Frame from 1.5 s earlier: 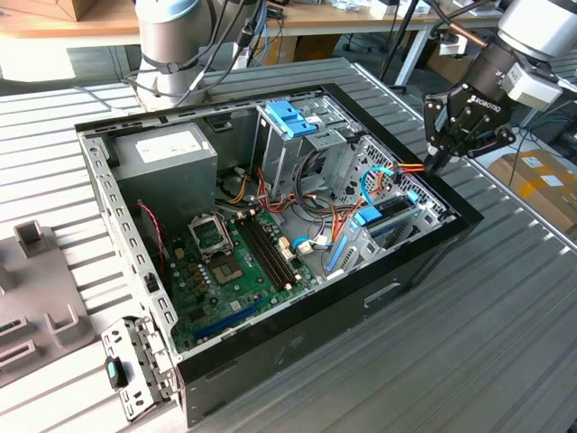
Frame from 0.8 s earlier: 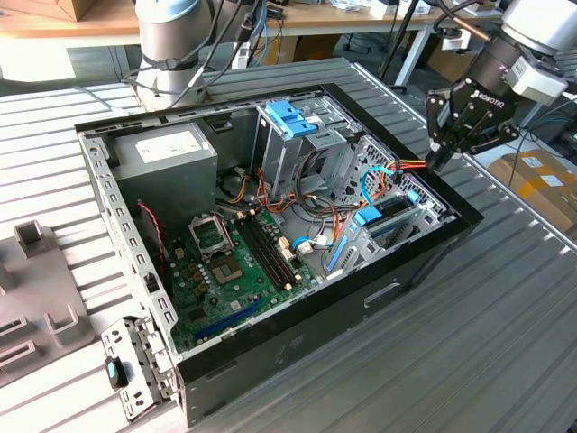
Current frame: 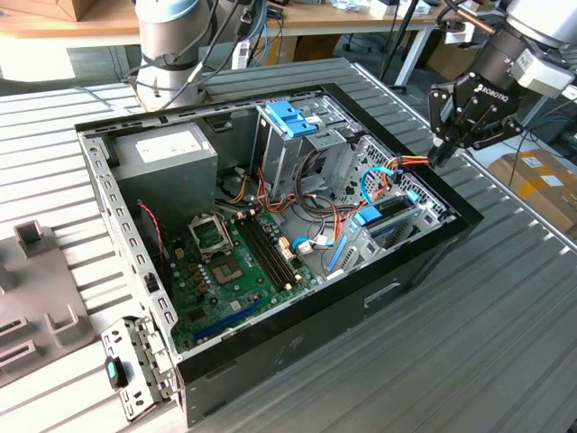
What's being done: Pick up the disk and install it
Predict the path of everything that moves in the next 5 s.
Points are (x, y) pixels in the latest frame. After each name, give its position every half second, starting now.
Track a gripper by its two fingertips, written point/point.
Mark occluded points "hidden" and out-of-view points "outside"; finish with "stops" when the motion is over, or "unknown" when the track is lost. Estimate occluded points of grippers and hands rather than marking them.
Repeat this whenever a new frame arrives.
multicolored power cable with black connector: (412, 161) (413, 158) (414, 156) (414, 155) (414, 155) (413, 155) (412, 154) (409, 155) (404, 156) (400, 157) (396, 158)
gripper: (433, 158)/(439, 160) (435, 155)/(440, 158) (436, 152)/(442, 155) (437, 152)/(443, 154) (438, 152)/(442, 154) (437, 152)/(442, 154) (435, 153)/(440, 154) (428, 155)/(433, 157) (425, 156)/(430, 158) (422, 157)/(427, 159) (419, 158)/(424, 160)

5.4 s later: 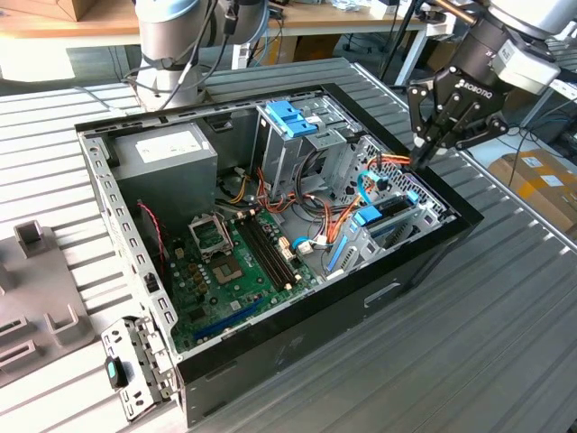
multicolored power cable with black connector: (391, 160) (387, 162) (382, 164) (377, 166) (371, 169) (365, 171) (361, 172) (360, 174) (364, 177) (368, 180) (372, 184)
gripper: (416, 160)/(420, 162) (411, 161)/(416, 163) (405, 163)/(410, 165) (401, 166)/(406, 168) (395, 169)/(400, 171) (388, 172)/(393, 174) (383, 174)/(388, 176) (383, 174)/(388, 176) (395, 186)/(400, 189) stops

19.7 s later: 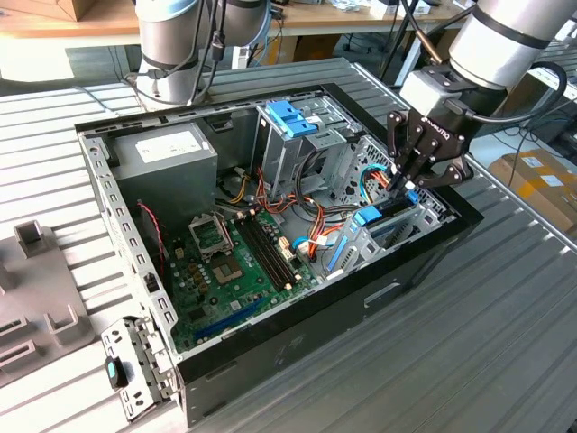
multicolored power cable with black connector: (379, 179) (379, 179) (378, 180) (373, 183) (370, 183) (368, 183) (368, 183) (369, 183) (374, 181) (380, 178) (385, 177)
gripper: (395, 189)/(398, 193) (396, 189)/(399, 192) (396, 189)/(399, 192) (390, 191)/(393, 195) (384, 193)/(388, 197) (383, 192)/(387, 196) (383, 192)/(387, 195) (384, 191)/(387, 195) (389, 190)/(392, 193) (396, 187)/(399, 190) (403, 183)/(406, 187)

